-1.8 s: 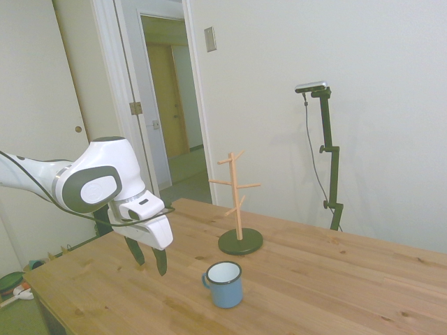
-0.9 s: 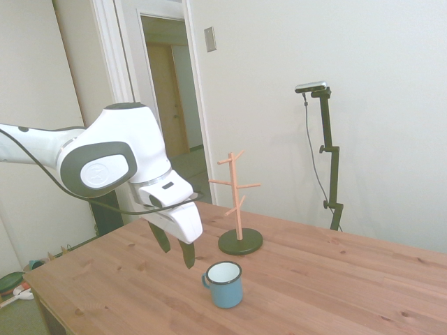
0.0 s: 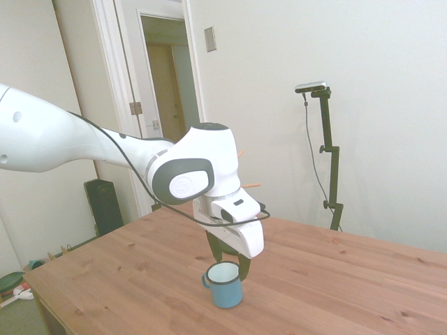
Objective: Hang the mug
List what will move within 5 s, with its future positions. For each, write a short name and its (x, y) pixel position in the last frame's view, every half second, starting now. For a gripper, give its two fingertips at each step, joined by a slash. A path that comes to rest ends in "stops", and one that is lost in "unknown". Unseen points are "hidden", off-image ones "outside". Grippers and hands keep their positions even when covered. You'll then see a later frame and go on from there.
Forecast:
blue enamel mug: (224, 285) (225, 283) (225, 281) (225, 281) (223, 281) (224, 278) (229, 261) (236, 239) (241, 223) (239, 216) (239, 215)
gripper: (242, 276)/(221, 259) (248, 283)/(227, 267) (249, 287)/(228, 272) (245, 286)/(229, 275) (240, 286)/(231, 280) (236, 284)/(235, 283) (241, 273)/(239, 273) (250, 239)/(250, 239) (254, 222)/(254, 222) (250, 215)/(250, 215) (252, 215)/(252, 215)

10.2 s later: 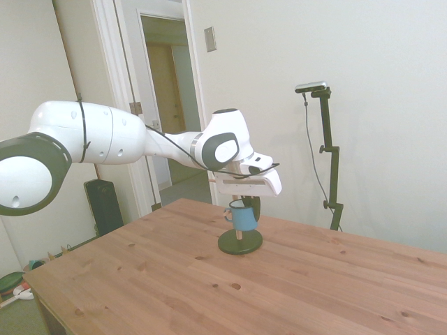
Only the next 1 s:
blue enamel mug: (242, 215) (243, 217) (233, 229)

